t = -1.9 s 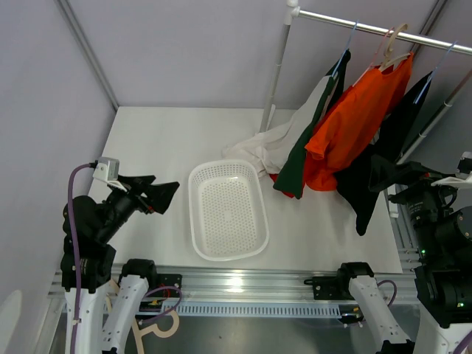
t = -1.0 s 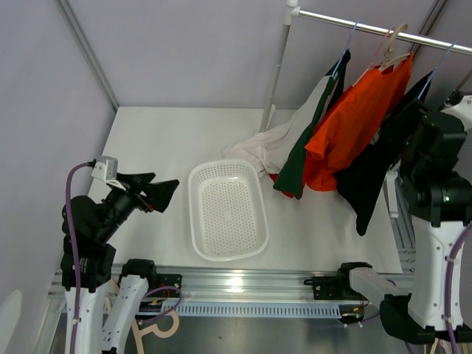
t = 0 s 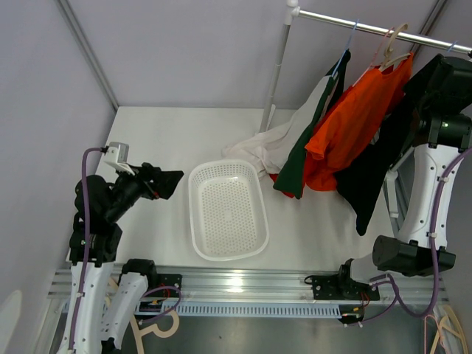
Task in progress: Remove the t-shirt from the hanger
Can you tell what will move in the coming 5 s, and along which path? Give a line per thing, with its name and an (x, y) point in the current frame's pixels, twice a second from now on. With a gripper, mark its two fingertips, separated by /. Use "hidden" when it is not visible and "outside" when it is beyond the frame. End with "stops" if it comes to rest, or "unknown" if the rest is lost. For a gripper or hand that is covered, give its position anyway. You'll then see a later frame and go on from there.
black t-shirt: (378, 155) (380, 153) (382, 152) (376, 146) (372, 143) (368, 147) (356, 164) (353, 157) (353, 155) (353, 155) (351, 160)
blue wire hanger: (431, 82) (432, 83) (433, 85) (431, 78) (428, 75) (425, 81) (405, 106) (396, 99) (395, 97) (395, 97) (398, 101)
robot's left gripper: (161, 168)/(182, 171) (159, 163)/(181, 165) (159, 163)/(181, 164) (157, 163)/(180, 165) (156, 164)/(179, 166) (171, 164)/(190, 173) (205, 162)/(221, 186) (263, 167)/(279, 196) (299, 173)/(313, 205) (321, 174)/(333, 202) (333, 194)/(333, 194)
robot's right gripper: (419, 84)/(441, 103) (418, 77)/(438, 93) (430, 84)/(430, 84) (425, 74)/(425, 74) (417, 73)/(417, 73) (410, 91)/(410, 91) (389, 114)/(389, 114) (379, 100)/(379, 100) (378, 97)/(378, 97) (377, 97)/(377, 97) (389, 96)/(389, 96)

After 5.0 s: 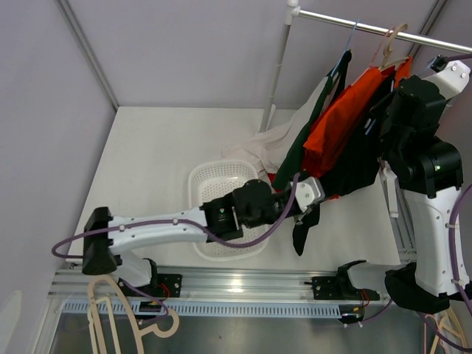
black t-shirt: (351, 161) (338, 190) (344, 187) (348, 179) (342, 179) (346, 187) (314, 172) (269, 152) (225, 144) (210, 142) (218, 170)
red t-shirt: (327, 136) (319, 142) (321, 142) (322, 142) (322, 142) (322, 142) (324, 140) stops
blue wire hanger: (398, 102) (399, 124) (399, 129) (403, 127) (408, 120) (413, 122) (419, 114) (425, 104) (430, 101) (426, 98) (432, 98)
robot's left gripper: (331, 196)/(331, 196) (298, 207)/(298, 207) (325, 203)/(325, 203) (341, 177)/(341, 177) (330, 171)/(330, 171) (346, 177)/(346, 177) (322, 122)/(322, 122) (258, 49)/(258, 49) outside (190, 51)/(190, 51) (208, 137)/(208, 137)
robot's right gripper: (391, 96)/(391, 96) (408, 103)/(408, 103) (403, 100)/(403, 100) (428, 93)/(428, 93) (421, 96)/(421, 96) (428, 93)/(428, 93) (424, 84)/(424, 84) (443, 69)/(443, 69) (461, 65)/(461, 65) (434, 78)/(434, 78) (427, 82)/(443, 90)

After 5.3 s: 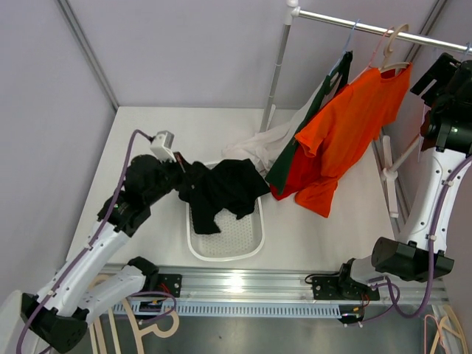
black t-shirt: (224, 190) (227, 198) (226, 197) (215, 185) (208, 178) stops
orange t-shirt: (350, 129) (350, 129) (350, 129) (350, 129) (350, 129) (350, 129) (350, 131) (350, 133) (346, 140) (345, 145) (351, 145)
white perforated basket: (225, 211) (225, 211) (225, 209) (206, 195) (195, 188) stops
robot's left gripper: (204, 171)/(204, 171) (216, 214)/(234, 213) (220, 206)/(241, 205) (204, 183)/(226, 178) (199, 161)/(221, 155) (194, 144)/(218, 138) (180, 152)/(205, 148) (178, 159)/(203, 155) (179, 160)/(203, 157) (181, 161)/(206, 158) (186, 161)/(211, 160)
robot's right gripper: (427, 80)/(455, 96) (429, 76)/(463, 95) (422, 75)/(456, 93) (407, 78)/(439, 95) (371, 75)/(400, 87) (372, 71)/(397, 80) (370, 67)/(390, 74) (382, 55)/(402, 62) (381, 54)/(395, 58) (389, 56)/(389, 56) (408, 44)/(409, 44)

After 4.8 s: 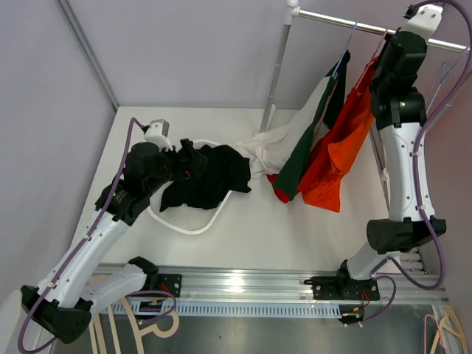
orange t-shirt: (348, 144) (354, 147) (349, 154) (342, 161) (340, 164) (339, 167) (330, 180) (323, 191) (324, 192) (331, 181) (337, 169)
beige plastic hanger: hidden hidden hidden hidden hidden hidden hidden hidden (381, 115) (384, 114) (385, 132)
robot's left gripper: (182, 162)/(206, 159) (204, 158)/(229, 166) (265, 182)/(282, 219) (305, 180)/(322, 220) (319, 171)/(337, 207) (331, 197)/(331, 197) (315, 211)/(315, 211) (297, 232)/(297, 232) (286, 247)/(286, 247) (306, 259)/(306, 259) (334, 186)/(334, 186)
robot's right gripper: (398, 51)/(398, 51) (406, 65)/(406, 65) (387, 85)/(387, 85) (373, 89)/(373, 89) (364, 91)/(364, 92) (364, 89)/(365, 89) (385, 85)/(385, 85) (395, 80)/(395, 80) (404, 83)/(404, 83) (403, 71)/(403, 72) (391, 89)/(391, 90)

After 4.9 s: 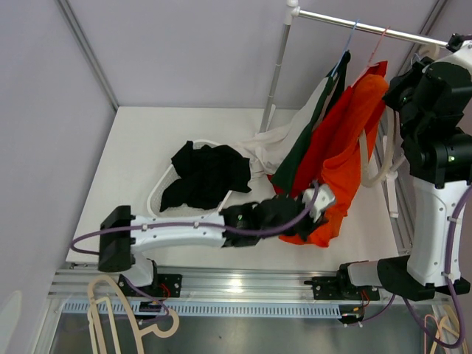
orange t-shirt: (341, 167) (329, 173) (326, 178) (321, 193) (316, 183) (235, 133) (184, 91) (189, 99) (190, 105) (189, 135) (190, 168)
beige plastic hanger: (386, 124) (384, 150) (388, 155) (388, 154) (389, 132) (386, 109) (390, 98) (394, 96) stops
robot's left gripper: (327, 219)/(327, 219) (340, 144)/(340, 144) (313, 176)/(313, 176) (314, 183)/(314, 183) (318, 151)/(318, 151) (221, 29)/(221, 29) outside (192, 45)/(192, 45) (145, 29)/(145, 29) (170, 58)/(170, 58) (177, 109)/(177, 109)
robot's right gripper: (397, 80)/(397, 80) (382, 104)/(382, 104) (400, 104)/(400, 104) (397, 108)/(397, 109) (407, 86)/(407, 87) (408, 52)/(408, 52) (417, 48)/(418, 48) (423, 54)/(423, 54) (417, 61)/(417, 62) (417, 63)/(417, 63) (417, 65)/(417, 65)

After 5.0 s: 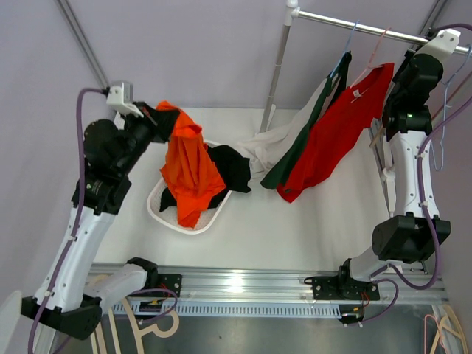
orange t-shirt: (190, 168) (195, 184) stops
red t-shirt: (336, 133) (336, 133) (336, 133) (333, 135) (329, 138) (326, 141) (324, 142) (325, 143) (328, 148) (332, 146) (332, 145)
beige plastic hanger: (395, 99) (398, 96) (406, 86) (411, 79) stops
pink wire hanger: (367, 74) (367, 74) (367, 74) (365, 74) (362, 74) hidden hidden hidden hidden (371, 87) (372, 84)
robot's left gripper: (177, 109)/(177, 109) (188, 179)/(188, 179) (201, 200)/(205, 198) (190, 180)/(211, 176) (177, 168)/(198, 166) (175, 171)/(197, 169) (176, 171)/(198, 171) (210, 164)/(237, 179) (284, 184)/(304, 217) (305, 168)/(326, 201) (317, 174)/(334, 201)
robot's right gripper: (417, 65)/(417, 65) (406, 70)/(419, 74) (402, 53)/(413, 58) (362, 58)/(370, 60) (357, 59)/(363, 61) (360, 63)/(360, 63) (360, 59)/(360, 59) (376, 65)/(376, 65) (378, 82)/(378, 82) (371, 83)/(371, 83) (372, 79)/(372, 79)

